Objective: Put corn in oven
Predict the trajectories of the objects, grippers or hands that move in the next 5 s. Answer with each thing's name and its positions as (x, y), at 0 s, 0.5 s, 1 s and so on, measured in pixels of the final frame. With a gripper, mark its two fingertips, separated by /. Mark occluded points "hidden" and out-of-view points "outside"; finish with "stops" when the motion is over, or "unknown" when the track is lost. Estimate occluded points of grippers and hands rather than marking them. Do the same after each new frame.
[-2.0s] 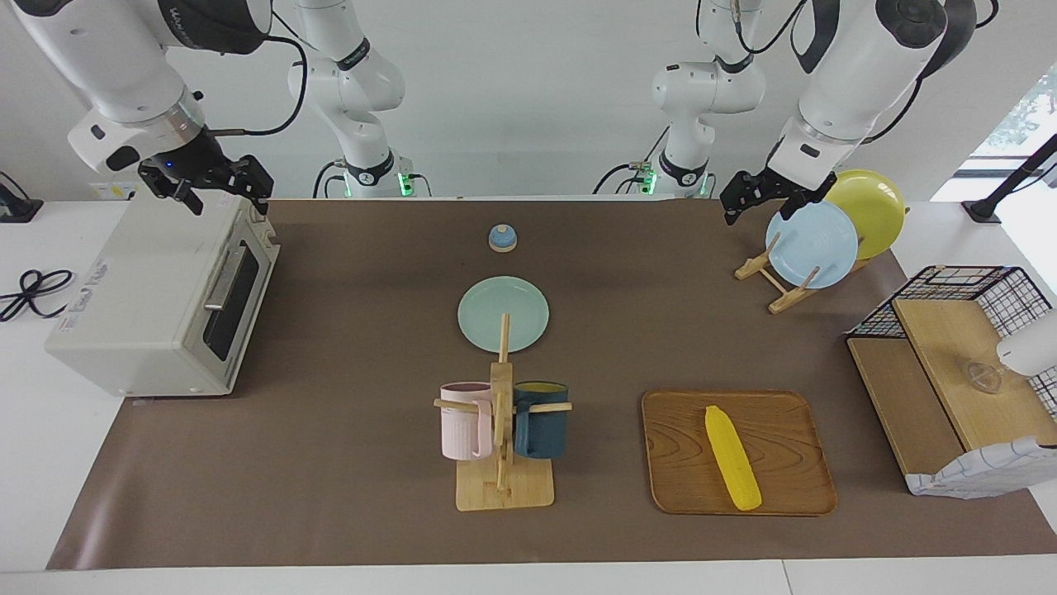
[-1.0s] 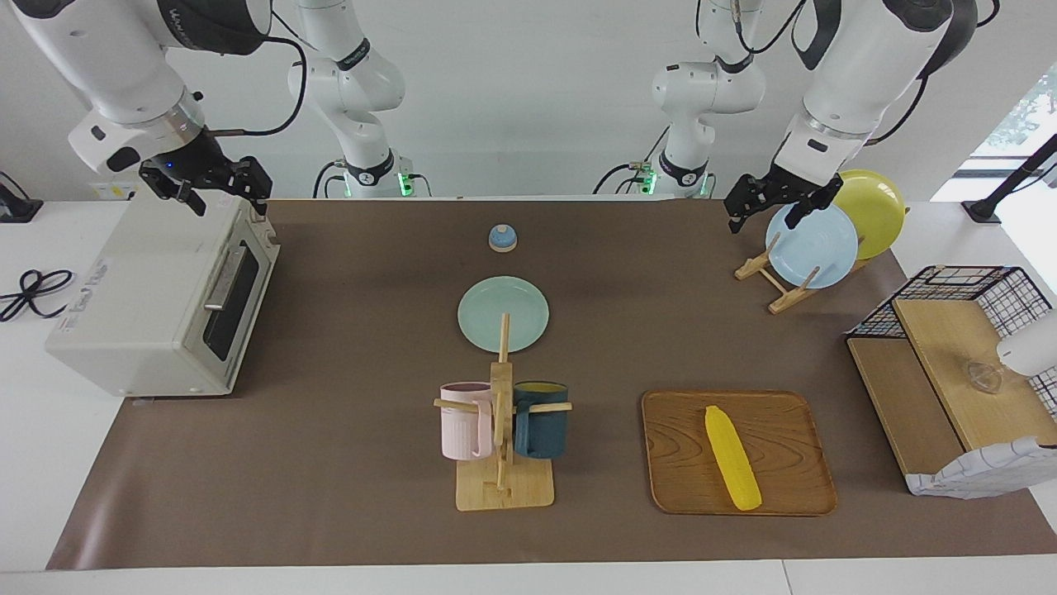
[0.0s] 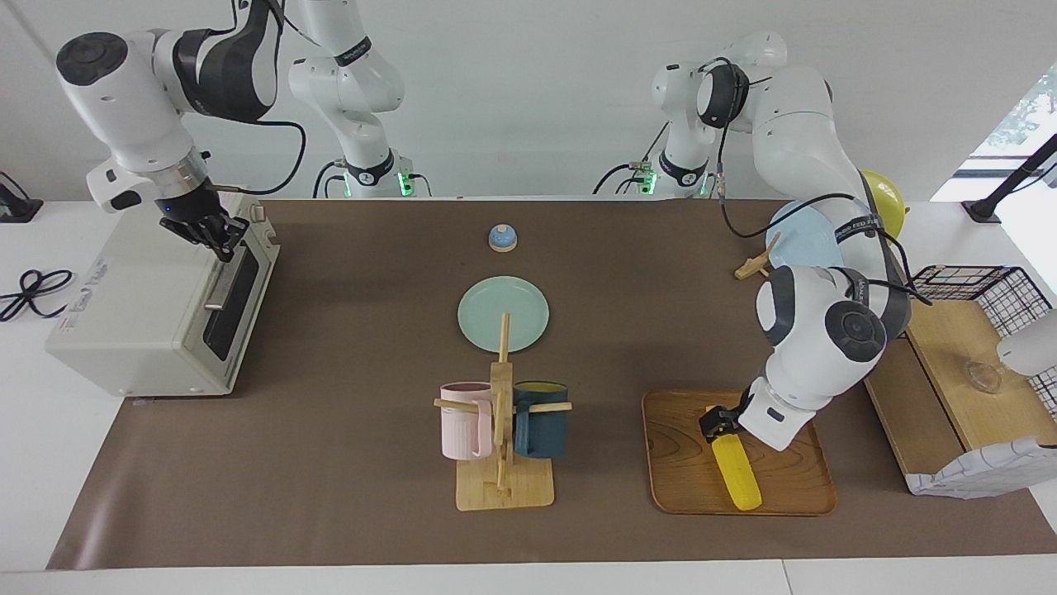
yellow corn cob: (732, 458) (732, 458) (732, 458) (729, 458) (721, 426) (643, 323) (560, 278) (524, 291) (510, 302) (507, 309) (499, 312)
oven door with glass window: (236, 301) (236, 301) (236, 301) (243, 302) (263, 309) (275, 315) (286, 323) stops
robot's left gripper: (715, 437)/(764, 433) (715, 453)/(763, 450) (711, 457)/(760, 455) (714, 458)/(751, 457) (723, 434)/(750, 432) (643, 317)/(671, 314) (540, 276)/(566, 276) (501, 291)/(525, 292) (495, 300)/(518, 302) (491, 304)/(526, 306) (536, 297)/(582, 293)
robot's right gripper: (225, 257)/(226, 257) (227, 272)/(227, 272) (226, 272)/(227, 272) (244, 277)/(245, 277) (300, 306)/(300, 306) (320, 323)/(321, 323) (332, 335)/(332, 335) (341, 342)/(341, 342) (364, 343)/(364, 343) (346, 340)/(378, 343) (341, 334)/(384, 338)

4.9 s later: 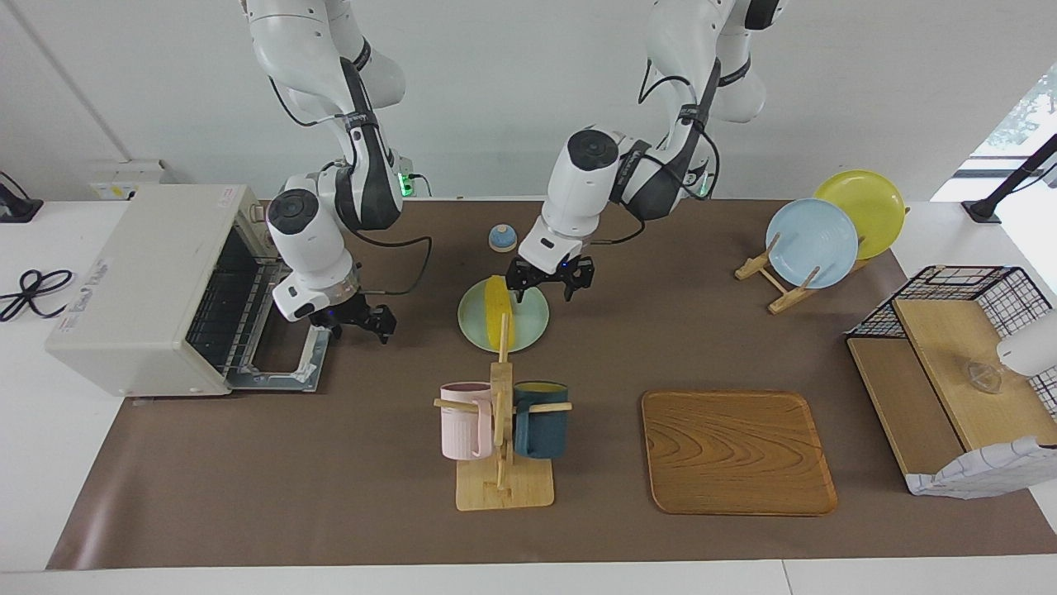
yellow corn cob: (499, 312) (499, 312) (499, 312) (499, 312) (494, 311) (475, 307) (373, 298) (270, 299) (235, 302) (217, 304) (223, 302)
pale green plate: (502, 314) (502, 314) (502, 314) (502, 314) (495, 314) (473, 313) (378, 306) (281, 304) (247, 306) (230, 307) (229, 307)
robot's left gripper: (521, 300)/(565, 298) (641, 289)/(688, 283) (723, 250)/(773, 243) (724, 205)/(776, 199) (726, 218)/(778, 213) stops
robot's right gripper: (339, 336)/(382, 341) (399, 323)/(447, 325) (514, 313)/(560, 320) (529, 319)/(557, 323) (529, 317)/(556, 320) (526, 313)/(527, 313) (432, 308)/(434, 308) (325, 297)/(326, 297) (285, 306)/(286, 307) (275, 302)/(276, 303) (273, 302)/(280, 303)

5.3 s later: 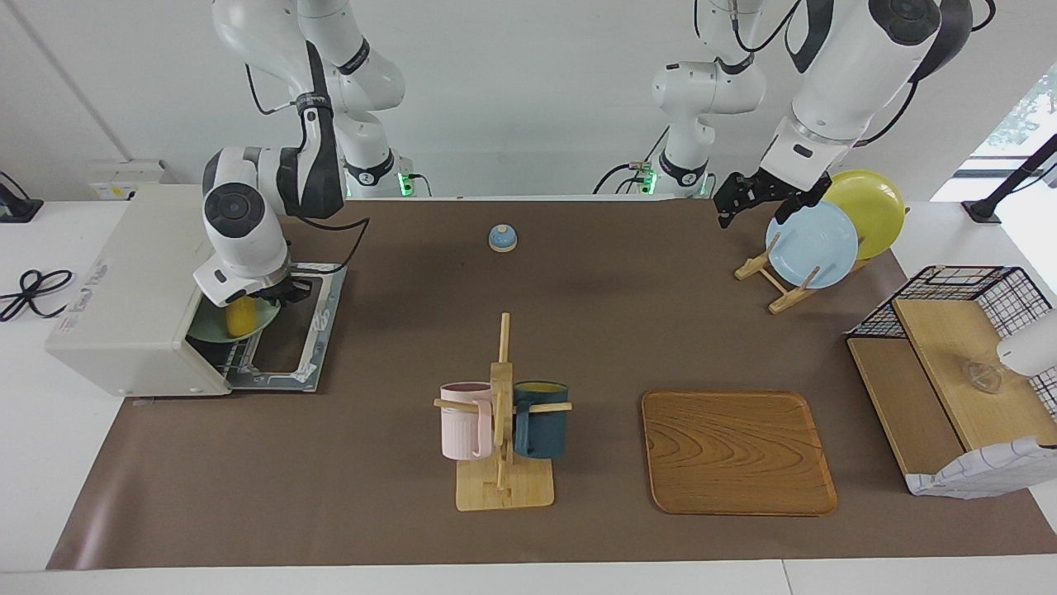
pale green plate: (231, 306) (233, 304) (235, 304) (235, 302) (235, 302) (235, 302) (231, 301) (216, 300) (198, 302) stops
oven door with glass window: (289, 326) (289, 326) (289, 326) (289, 326) (289, 326) (289, 325) (286, 322) (267, 312) (237, 301) stops
robot's right gripper: (273, 302)/(282, 303) (275, 296)/(285, 298) (304, 302)/(306, 302) (337, 329)/(337, 329) (340, 328)/(340, 328) (335, 328)/(336, 328) (330, 319)/(330, 319) (283, 287)/(283, 287) (226, 263)/(226, 263) (222, 231)/(237, 232) (219, 225)/(277, 225)

